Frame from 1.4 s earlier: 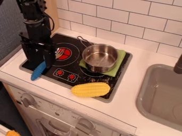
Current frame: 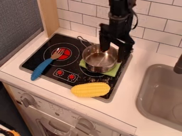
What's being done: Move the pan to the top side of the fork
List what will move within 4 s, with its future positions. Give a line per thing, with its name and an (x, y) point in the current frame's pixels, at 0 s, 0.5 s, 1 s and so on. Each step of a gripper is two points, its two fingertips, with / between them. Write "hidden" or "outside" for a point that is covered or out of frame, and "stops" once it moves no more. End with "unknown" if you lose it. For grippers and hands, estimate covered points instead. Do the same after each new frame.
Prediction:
steel pan: (100, 57) (100, 57) (97, 56) (96, 55) (79, 45) (62, 43) (59, 43) (62, 38) (65, 34)
black robot gripper: (104, 51)/(121, 61) (103, 57)/(117, 65) (108, 63)/(113, 66) (107, 64)/(111, 66) (89, 45)/(92, 46) (71, 41)/(75, 42) (69, 41)/(73, 43) (74, 35)/(77, 37) (78, 30)/(81, 31)

